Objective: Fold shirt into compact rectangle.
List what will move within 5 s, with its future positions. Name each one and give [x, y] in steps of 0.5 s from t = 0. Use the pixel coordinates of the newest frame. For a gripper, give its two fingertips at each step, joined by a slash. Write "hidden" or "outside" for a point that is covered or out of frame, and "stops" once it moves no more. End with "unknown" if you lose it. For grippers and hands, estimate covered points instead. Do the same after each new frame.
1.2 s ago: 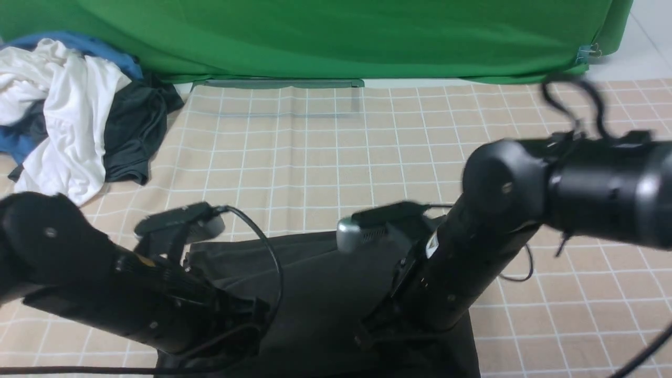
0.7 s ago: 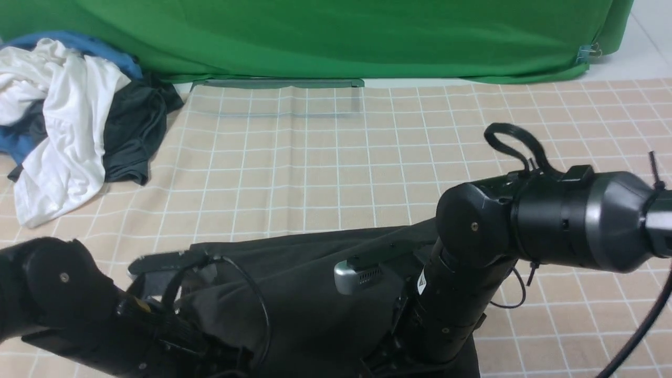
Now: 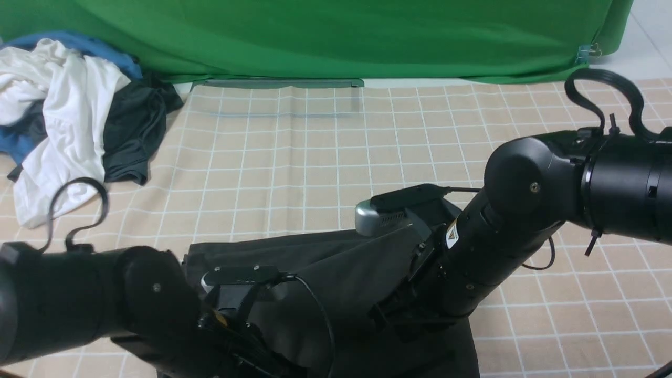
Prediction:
robot's left gripper: outside [254, 353]/[256, 353] [159, 317]/[161, 317] [156, 305]/[184, 303] [174, 314]/[178, 314] [155, 282]/[159, 283] [157, 268]/[181, 270] [173, 259]/[174, 259] [154, 287]/[156, 287] [151, 297]/[152, 297] [150, 283]/[152, 283]
robot's right gripper: [400, 333]/[403, 332] [424, 324]/[426, 322] [509, 233]/[512, 231] [524, 227]/[527, 226] [524, 227]/[527, 226] [524, 227]/[527, 226] [530, 221]/[533, 220] [613, 140]/[616, 139] [474, 217]/[477, 216] [411, 218]/[451, 217] [417, 204]/[422, 204]

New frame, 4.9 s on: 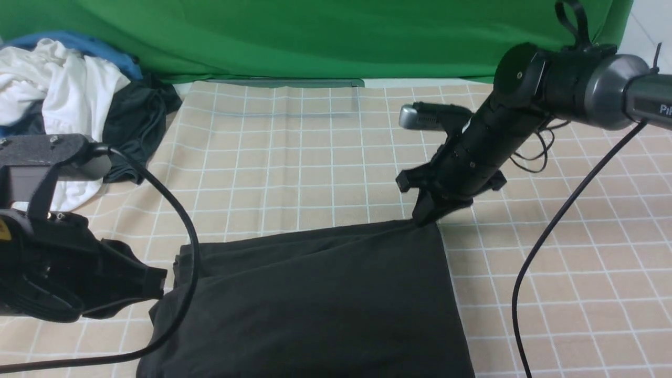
dark gray shirt: [314, 312] [339, 293] [365, 275] [380, 264] stops
robot's left gripper: [150, 283]/[152, 283] [150, 283]/[152, 283] [149, 282]/[151, 282] [154, 270]/[156, 271] [150, 263]/[152, 263] [75, 264]/[77, 264] [57, 249]/[59, 249] [20, 299]/[22, 299] [32, 316]/[35, 316] stops
robot's right gripper: [417, 218]/[422, 218] [470, 163]/[476, 164] [509, 137]/[518, 137] outside outside outside outside outside outside outside outside

